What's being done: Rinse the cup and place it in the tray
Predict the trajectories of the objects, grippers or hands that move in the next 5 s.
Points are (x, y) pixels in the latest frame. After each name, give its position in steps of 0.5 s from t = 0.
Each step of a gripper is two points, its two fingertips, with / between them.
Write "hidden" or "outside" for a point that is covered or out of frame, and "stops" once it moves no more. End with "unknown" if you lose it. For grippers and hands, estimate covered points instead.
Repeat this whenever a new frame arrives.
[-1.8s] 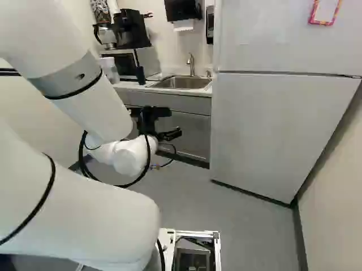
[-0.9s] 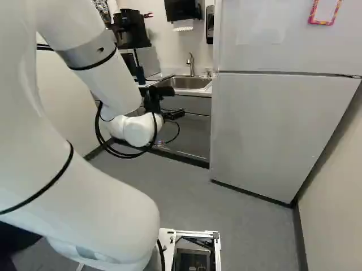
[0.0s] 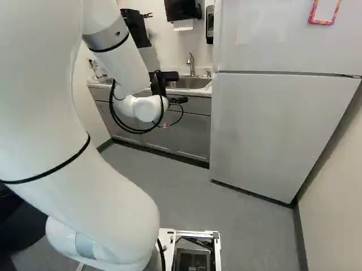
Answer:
black robot gripper: (158, 95)/(186, 98) (161, 88)/(187, 90) (163, 81)/(188, 82) (164, 75)/(188, 77) (165, 70)/(188, 72) (165, 68)/(188, 69) (165, 64)/(188, 65) (165, 60)/(188, 62) (165, 57)/(188, 59) stops

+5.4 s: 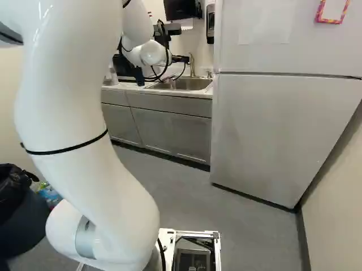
dark blue cup: (139, 77) (139, 78) (143, 79) (146, 80) (146, 81) (143, 83) (140, 86) (137, 88) (134, 90) (131, 91) (128, 93)
metal faucet handle: (192, 56) (193, 56) (200, 56) (206, 57) (207, 58) (208, 59) (208, 60) (209, 60) (209, 61) stops

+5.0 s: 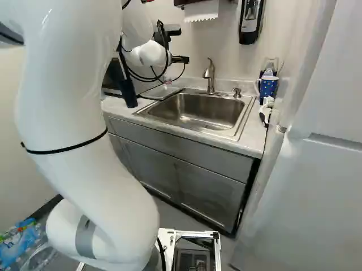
black robot gripper: (165, 57)/(188, 59) (167, 57)/(189, 59) (170, 58)/(192, 60) (176, 59)/(197, 62) (182, 60)/(203, 62) (188, 60)/(208, 62) (191, 59)/(210, 61) (192, 59)/(212, 61) (192, 58)/(212, 60) stops

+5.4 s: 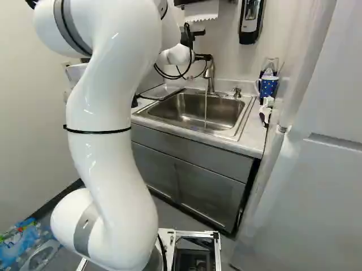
black robot gripper: (192, 56)/(210, 57) (186, 56)/(206, 58) (178, 58)/(203, 61) (173, 70)/(199, 73) (169, 82)/(196, 86) (167, 93)/(198, 98) (171, 93)/(203, 98) (176, 95)/(209, 99) (181, 96)/(213, 100) (178, 96)/(211, 100) (170, 97)/(203, 100)

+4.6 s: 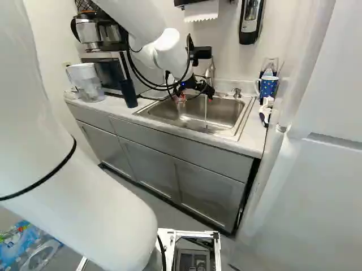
black robot gripper: (178, 96)/(210, 100) (169, 97)/(201, 100) (160, 97)/(191, 100) (151, 98)/(181, 100) (142, 98)/(173, 99) (133, 100)/(163, 100) (124, 100)/(155, 99) (117, 101)/(148, 98) (115, 100)/(145, 97) (114, 98)/(144, 96) (114, 96)/(143, 94)

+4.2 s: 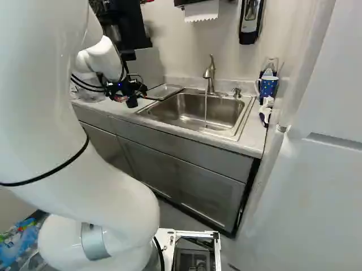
black robot gripper: (115, 99)/(145, 97) (114, 98)/(143, 95) (114, 96)/(142, 93) (113, 94)/(141, 91) (115, 92)/(141, 90) (116, 91)/(141, 90) (117, 91)/(141, 90) (118, 90)/(141, 90) (119, 90)/(142, 90) (122, 91)/(135, 91) (122, 91)/(135, 91)

